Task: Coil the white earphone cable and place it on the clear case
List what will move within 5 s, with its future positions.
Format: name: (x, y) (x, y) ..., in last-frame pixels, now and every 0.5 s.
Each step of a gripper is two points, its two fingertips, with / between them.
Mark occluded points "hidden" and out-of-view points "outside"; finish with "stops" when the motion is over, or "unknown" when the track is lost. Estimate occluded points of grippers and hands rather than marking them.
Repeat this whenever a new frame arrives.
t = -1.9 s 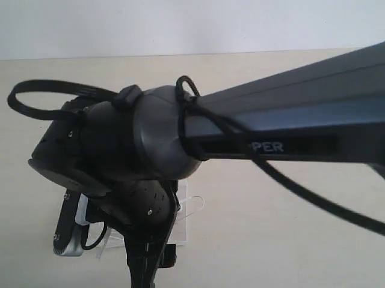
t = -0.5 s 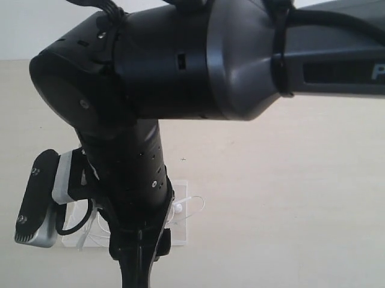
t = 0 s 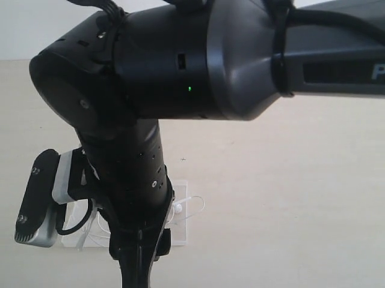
robot's left gripper: outside (29, 123)/(57, 133) (56, 160)/(73, 141) (66, 158)/(93, 161) (83, 123)/(108, 149) (86, 130)/(110, 175) (101, 134)/(123, 177) (117, 132)/(136, 173) (126, 138)/(140, 172) (127, 140)/(138, 167) (132, 148)/(134, 154)
robot's right gripper: (149, 261)/(149, 214) (148, 258)/(151, 212) (149, 250)/(158, 205) (158, 235)/(162, 191) (164, 224)/(166, 181) (162, 224)/(164, 181) (161, 223)/(163, 180) (161, 222)/(163, 179) (163, 219)/(164, 176) (163, 218)/(164, 175) (157, 215)/(158, 173)

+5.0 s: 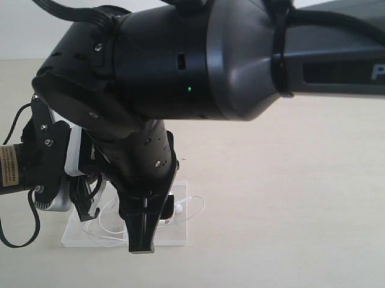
robot's left gripper: (132, 148)/(134, 154) (132, 149)/(133, 150) (128, 154)/(129, 155) (121, 162)/(122, 163) (107, 174)/(107, 175) (96, 190)/(97, 191) (96, 182)/(107, 206) (88, 187)/(111, 219) (89, 198)/(122, 207) (89, 128)/(123, 136) (52, 59)/(66, 62)
robot's right gripper: (157, 215)/(158, 173) (157, 209)/(162, 155) (170, 175)/(186, 125) (129, 122)/(166, 71) (149, 67)/(191, 33) (185, 27)/outside (196, 25)/outside (197, 25)/outside (197, 25)/outside (198, 22)/outside outside

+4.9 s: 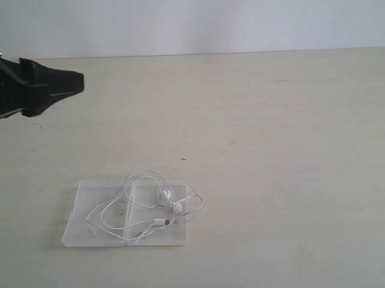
robot's left gripper: (55, 72)/(83, 77) outside outside outside outside outside outside outside outside outside outside
robot's right gripper: outside (370, 43)/(372, 42) outside outside outside outside outside outside outside stops

